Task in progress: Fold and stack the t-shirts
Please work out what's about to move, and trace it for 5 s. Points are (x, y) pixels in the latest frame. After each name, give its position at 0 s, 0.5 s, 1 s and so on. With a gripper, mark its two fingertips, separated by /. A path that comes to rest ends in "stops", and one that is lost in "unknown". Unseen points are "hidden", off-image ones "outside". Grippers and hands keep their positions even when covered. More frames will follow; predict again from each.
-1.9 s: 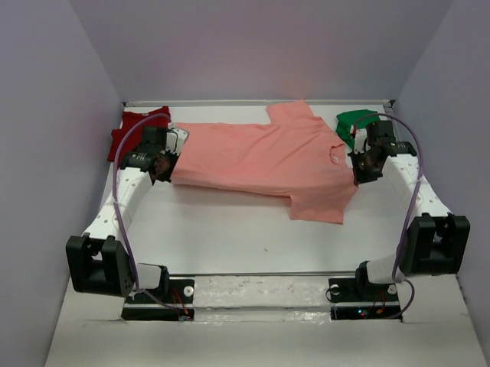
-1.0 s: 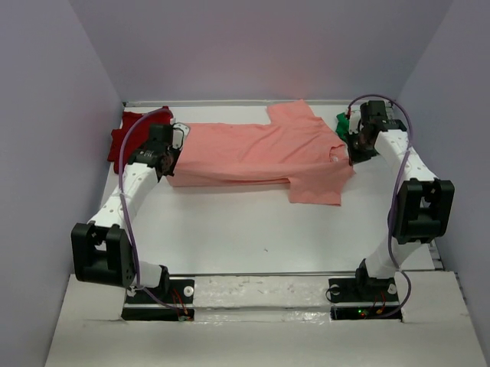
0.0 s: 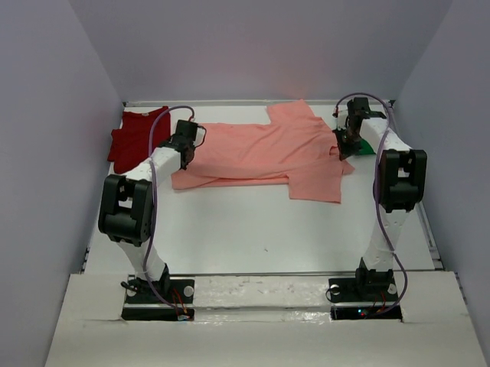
robot's left gripper: (171, 162)/(171, 162) (174, 157)/(174, 157) (174, 158)/(174, 158) (166, 155)/(174, 160) (157, 145)/(171, 158) (150, 117)/(174, 127) (158, 148)/(182, 158) (160, 152)/(184, 162) stops
robot's right gripper: (344, 158)/(344, 158) (344, 156)/(344, 156) (342, 158)/(342, 158) (335, 158)/(349, 154) (334, 157)/(352, 151) (342, 144)/(363, 136) (336, 196)/(353, 191) (327, 199)/(341, 195) (332, 194)/(332, 194) (339, 157)/(339, 157) (332, 149)/(332, 149)

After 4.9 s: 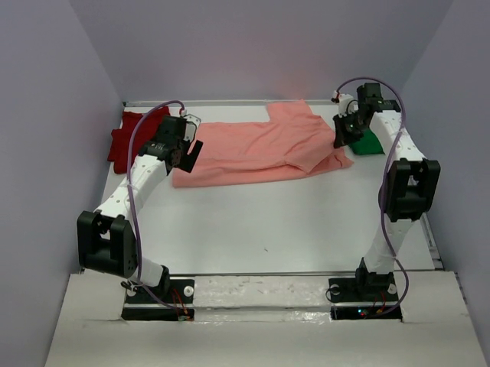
robot's left gripper: (161, 153)/(185, 163) (162, 155)/(186, 166) (163, 156)/(186, 167) (164, 158)/(187, 169) (164, 159)/(187, 170) (166, 162)/(188, 174) (165, 160)/(187, 172) (159, 160)/(182, 170) stops
robot's right gripper: (335, 146)/(335, 146) (328, 138)/(328, 138) (322, 131)/(322, 131) (320, 123)/(320, 123) (315, 121)/(320, 120) (308, 127)/(324, 121) (318, 128)/(333, 121) (303, 154)/(314, 150) (293, 149)/(303, 145) (295, 153)/(305, 149) (301, 154)/(302, 153)

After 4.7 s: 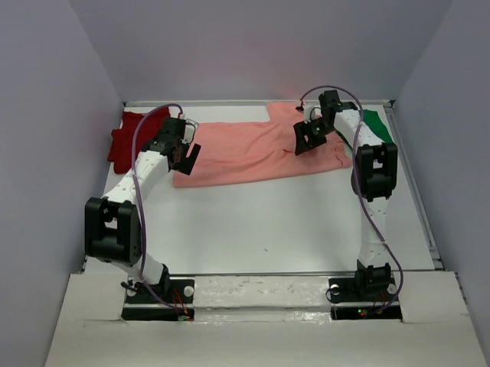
robot's left gripper: (160, 158)/(184, 168) (161, 158)/(185, 168) (161, 159)/(185, 168) (161, 160)/(185, 169) (161, 160)/(184, 169) (160, 164)/(184, 174) (160, 164)/(183, 174) (176, 166)/(198, 176) (177, 182)/(198, 193) (165, 185)/(186, 195) (162, 183)/(183, 192)
robot's right gripper: (296, 154)/(306, 150) (302, 153)/(302, 153) (302, 133)/(302, 133) (295, 134)/(295, 134) (286, 134)/(286, 134) (282, 137)/(286, 133) (277, 137)/(289, 125) (304, 129)/(322, 115) (337, 156)/(359, 147) (349, 166)/(372, 159) (345, 172)/(364, 167)

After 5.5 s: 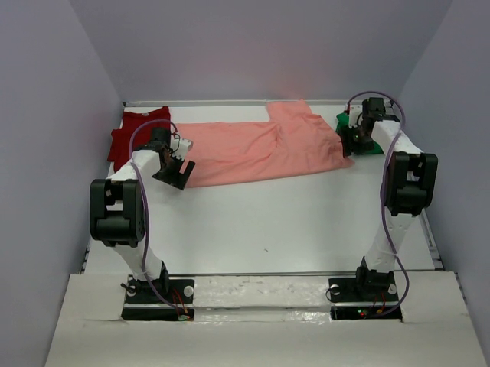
pink t-shirt: (267, 147) (267, 147) (267, 147) (267, 147) (267, 147) (267, 147) (267, 149) (267, 152) (267, 159) (267, 166) (267, 171)
robot's left gripper: (162, 179)/(183, 188) (162, 179)/(183, 188) (161, 179)/(181, 189) (166, 177)/(175, 181) (174, 181)/(183, 184) (178, 186)/(180, 187) (177, 187)/(177, 187) (175, 189)/(175, 189) (173, 196)/(173, 196) (171, 203)/(171, 203) (171, 216)/(171, 216)
robot's right gripper: (344, 156)/(357, 153) (345, 161)/(351, 160) (347, 162)/(347, 162) (347, 163)/(347, 163) (347, 164)/(347, 164) (347, 164)/(347, 164) (347, 168)/(347, 168) (353, 173)/(353, 173) (355, 186)/(355, 186) (356, 194)/(356, 194) (357, 204)/(357, 204)

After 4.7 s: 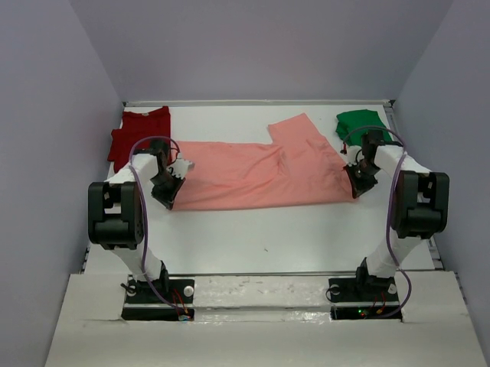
robot's left gripper: (171, 208)/(171, 208) (168, 216)/(173, 219) (151, 191)/(172, 202) (162, 153)/(182, 162) (178, 153)/(194, 161) (174, 140)/(191, 149) (174, 146)/(190, 155) (169, 147)/(185, 153) (172, 150)/(185, 155) (174, 150)/(187, 155) (184, 153)/(184, 154)
robot's right gripper: (356, 197)/(356, 197) (356, 205)/(358, 204) (351, 190)/(369, 184) (341, 153)/(353, 150) (334, 155)/(345, 153) (333, 155)/(344, 153) (333, 157)/(344, 155) (333, 158)/(343, 156) (333, 158)/(342, 156) stops

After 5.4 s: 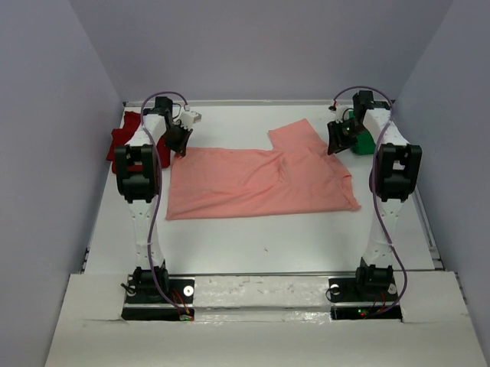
pink t-shirt: (267, 177) (268, 177) (268, 177) (268, 177) (267, 178) (263, 180) (260, 182) (260, 186) (262, 191) stops
robot's left gripper: (186, 155)/(186, 155) (190, 159)/(190, 159) (189, 163)/(189, 163) (188, 162)/(188, 162) (188, 161)/(188, 161) (183, 151)/(183, 151) (169, 149)/(169, 149) (166, 160)/(166, 160) (170, 170)/(170, 170) (170, 191)/(170, 191) (169, 192)/(169, 192)
robot's right gripper: (328, 154)/(335, 152) (320, 147)/(328, 145) (319, 145)/(327, 142) (322, 142)/(324, 142) (324, 146)/(324, 146) (332, 138)/(332, 138) (340, 147)/(340, 147) (345, 152)/(345, 152) (347, 169)/(347, 169) (347, 184)/(347, 184) (343, 194)/(343, 194)

